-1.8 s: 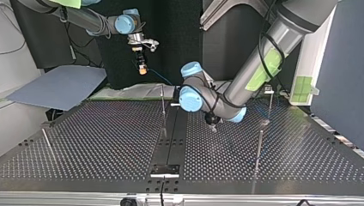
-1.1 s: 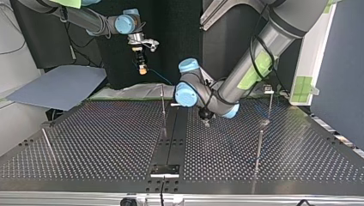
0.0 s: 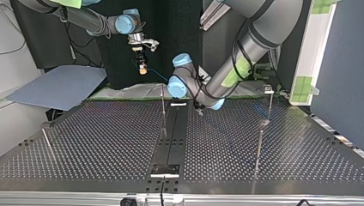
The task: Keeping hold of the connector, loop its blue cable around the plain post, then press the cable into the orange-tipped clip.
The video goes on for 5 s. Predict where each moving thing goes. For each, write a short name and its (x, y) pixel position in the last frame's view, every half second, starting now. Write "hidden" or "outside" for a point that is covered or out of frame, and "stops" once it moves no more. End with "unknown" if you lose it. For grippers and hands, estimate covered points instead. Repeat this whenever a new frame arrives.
robot's left gripper: (204, 112) (201, 109) (203, 103) (202, 104) (198, 98) (193, 101) (188, 101) (183, 100) stops

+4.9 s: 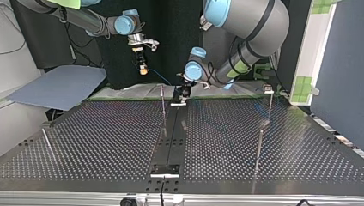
robot's left gripper: (182, 100) (180, 98) (179, 93) (178, 93) (177, 93) (176, 91) (177, 90) (175, 90) (175, 89) (174, 92) (172, 92)
robot's right gripper: (145, 71) (145, 72) (145, 72) (145, 71) (145, 71) (144, 71) (144, 71) (144, 70) (144, 74) (142, 79) (140, 82)

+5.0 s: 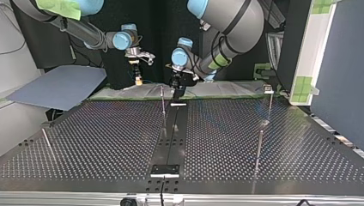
robot's left gripper: (172, 92) (171, 96) (173, 98) (175, 99) (177, 100) (177, 101) (177, 101) (182, 98) (181, 97) (181, 88) (179, 87)

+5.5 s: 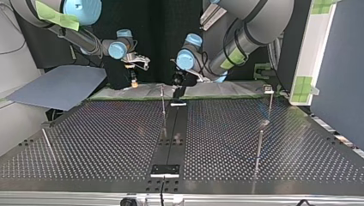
robot's left gripper: (174, 88) (171, 85) (171, 86) (171, 86) (172, 87) (177, 85) (174, 84) (179, 82) (183, 78) (186, 75) (186, 76)
robot's right gripper: (135, 84) (135, 84) (135, 84) (135, 84) (136, 83) (139, 77) (142, 71) (139, 71) (136, 69) (135, 66) (138, 65)

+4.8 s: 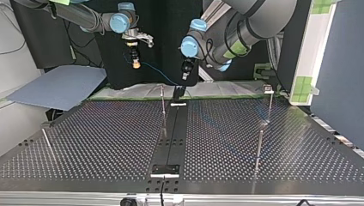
robot's left gripper: (185, 76) (186, 76) (188, 87) (186, 105) (186, 106) (189, 97) (189, 95) (192, 87) (193, 80) (189, 81) (185, 88)
robot's right gripper: (136, 64) (139, 67) (140, 70) (140, 70) (140, 70) (140, 70) (141, 71) (146, 72) (148, 71) stops

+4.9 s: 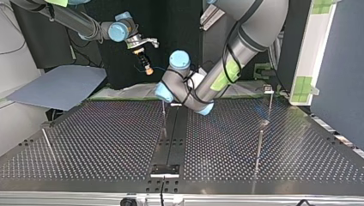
robot's left gripper: (184, 89) (188, 85) (186, 88) (191, 84) (193, 82) (194, 77) (189, 78) (191, 82) (191, 82) (190, 85) (189, 87)

